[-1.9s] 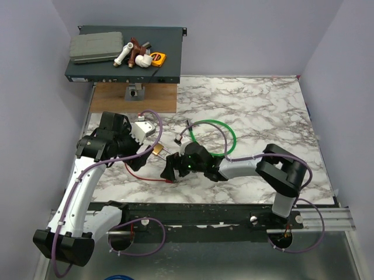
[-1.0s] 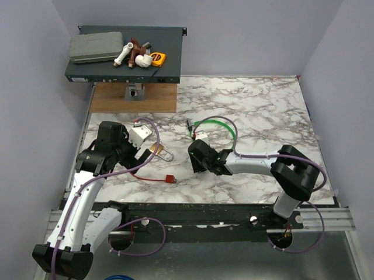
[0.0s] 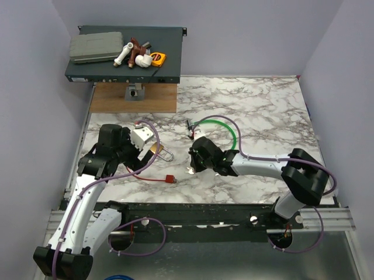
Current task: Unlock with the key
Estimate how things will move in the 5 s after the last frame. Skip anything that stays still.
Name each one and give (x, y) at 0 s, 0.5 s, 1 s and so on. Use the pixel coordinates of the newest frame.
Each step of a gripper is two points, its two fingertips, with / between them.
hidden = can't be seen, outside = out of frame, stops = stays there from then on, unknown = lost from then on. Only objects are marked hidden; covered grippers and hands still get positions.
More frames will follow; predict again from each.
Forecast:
silver keys on a ring: (191, 170) (190, 171) hidden (190, 171) (191, 172) (192, 173) (192, 174) hidden hidden (189, 167) (186, 156)
robot's left gripper: (132, 147)/(147, 162) (141, 145)/(154, 163) (146, 147)/(158, 164) (146, 143)/(158, 161) (146, 143)/(157, 162) (151, 145)/(159, 166) (155, 147)/(161, 169) (154, 147)/(161, 168) (153, 147)/(160, 168) (162, 150)/(168, 169) (176, 149)/(180, 170)
robot's right gripper: (191, 164)/(191, 164) (188, 166)/(194, 163) (189, 168)/(195, 165) (188, 169)/(193, 166) (190, 168)/(190, 168) (189, 163)/(189, 163) (195, 175)/(201, 171) (192, 175)/(198, 170) (193, 173)/(193, 173) (191, 168)/(191, 168) (186, 155)/(186, 155)

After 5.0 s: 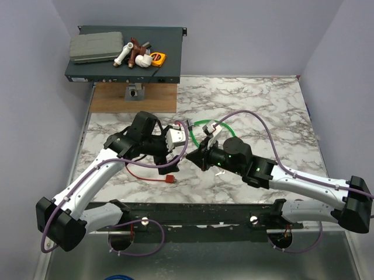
silver keys on a ring: (186, 156) (183, 157) (182, 158) (181, 159) (173, 158) (168, 157) (173, 157) (175, 155) (183, 153) (196, 149) (209, 146)
robot's left gripper: (175, 149)/(180, 170) (183, 155)/(183, 168) (183, 160)/(182, 166) (180, 161)/(180, 162) (175, 151)/(176, 151) (169, 152)/(168, 152) (172, 148)/(172, 148) (176, 145)/(176, 145) (178, 142)/(178, 142) (177, 141)/(177, 141) (178, 129)/(173, 137)
robot's right gripper: (186, 156)/(186, 156) (185, 156)/(185, 156) (184, 157)/(184, 157) (184, 157)/(184, 157) (182, 161)/(185, 157) (183, 152)/(190, 144) (181, 153)/(185, 147) (177, 156)/(176, 153) (176, 154)/(176, 154) (188, 146)/(188, 146) (191, 145)/(191, 145)

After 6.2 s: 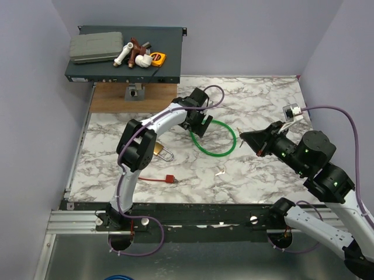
green cable lock: (213, 138) (215, 138) (218, 139) (217, 140) (217, 140) (218, 143) (217, 143) (218, 143) (220, 142) (227, 155) (237, 155)
small silver keys: (220, 173) (220, 173) (220, 173) (220, 173) (220, 173) (220, 173) (220, 173) (220, 173) (220, 173) (209, 195) (206, 207)
robot's left gripper: (186, 129)/(200, 136) (187, 131)/(193, 134) (195, 135)/(201, 139) (192, 134)/(200, 138) (197, 137)/(202, 139) (197, 144)/(203, 145) (192, 137)/(209, 141) (191, 145)/(209, 149) (196, 145)/(203, 146) (208, 143)/(209, 144) (221, 145)/(221, 145)

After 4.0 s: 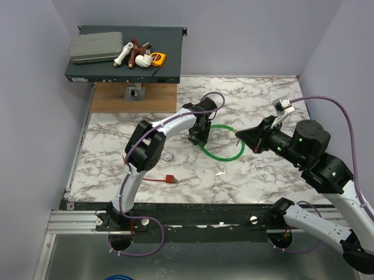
green cable lock: (220, 142) (227, 155) (237, 155) (227, 141) (198, 123) (165, 147) (167, 143) (170, 145) (171, 147) (172, 149) (174, 150)
silver keys on a ring: (236, 137) (236, 137) (237, 136) (238, 129) (225, 126) (212, 143) (207, 149) (203, 154) (203, 153) stops
small silver keys: (220, 173) (209, 195) (206, 207) stops
robot's left gripper: (196, 145)/(203, 146) (208, 144)/(209, 144) (221, 145)/(221, 145) (216, 118)/(216, 119) (180, 107)/(181, 108) (162, 136)/(162, 137) (169, 133)/(169, 134) (171, 134)/(172, 135) (173, 135)/(173, 136) (174, 138)/(174, 139) (176, 139)/(175, 140)
robot's right gripper: (237, 132)/(237, 132) (237, 132)/(237, 132) (237, 132)/(237, 132) (242, 125)/(242, 125) (228, 122)/(228, 122) (210, 141)/(210, 141) (207, 146)/(207, 146) (203, 152)/(203, 152) (203, 152)/(203, 152) (204, 150)/(204, 150) (202, 148)/(202, 148)

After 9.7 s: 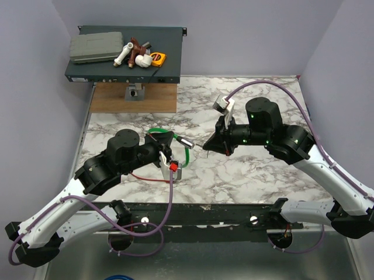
green cable lock: (170, 148) (172, 148) (172, 149) (173, 149) (173, 149) (172, 149) (171, 149) (174, 150) (174, 152) (174, 155) (180, 155)
robot's right gripper: (204, 146)/(204, 146) (204, 146)/(204, 146) (204, 148)/(204, 148) (204, 148)/(204, 148) (204, 148)/(204, 148) (205, 147)/(205, 147) (204, 148)/(204, 148) (204, 149)/(204, 149) (200, 148)/(200, 148) (198, 148)/(201, 144) (208, 150)/(217, 134)

